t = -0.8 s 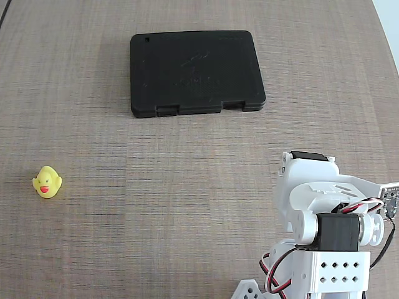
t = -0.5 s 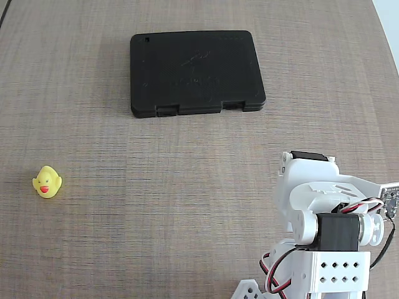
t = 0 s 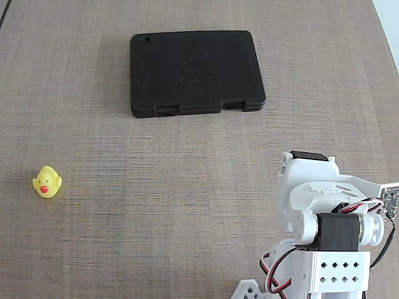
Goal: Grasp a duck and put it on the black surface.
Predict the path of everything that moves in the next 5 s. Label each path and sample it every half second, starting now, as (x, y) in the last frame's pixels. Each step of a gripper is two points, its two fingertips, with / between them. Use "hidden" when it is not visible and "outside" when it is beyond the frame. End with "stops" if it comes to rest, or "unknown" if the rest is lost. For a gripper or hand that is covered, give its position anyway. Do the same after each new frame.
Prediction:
yellow rubber duck: (47, 182) (47, 182) (47, 182) (47, 182) (47, 182) (47, 182) (47, 183) (49, 185) (55, 189) (56, 190) (102, 111)
gripper: (289, 168)/(289, 168) (289, 168)/(289, 168) (287, 123)/(287, 123) (134, 93)/(126, 79) (75, 173)/(49, 152) (79, 195)/(52, 178) (56, 189)/(30, 172) (58, 193)/(32, 176) (61, 196)/(46, 187) (60, 196)/(51, 190) (88, 132)/(80, 125)

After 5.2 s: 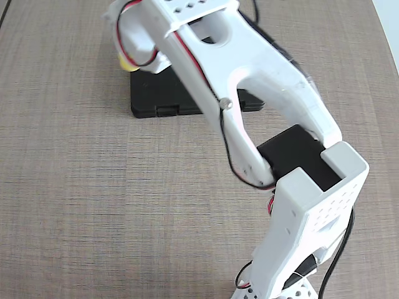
yellow rubber duck: (132, 58) (193, 57) stops
gripper: (146, 64)/(139, 54) (201, 66)/(197, 57) (204, 70)/(196, 52) (239, 43)/(231, 14) (326, 42)/(327, 33) (306, 119)/(306, 118) (285, 145)/(285, 143) (279, 152)/(280, 151) stops

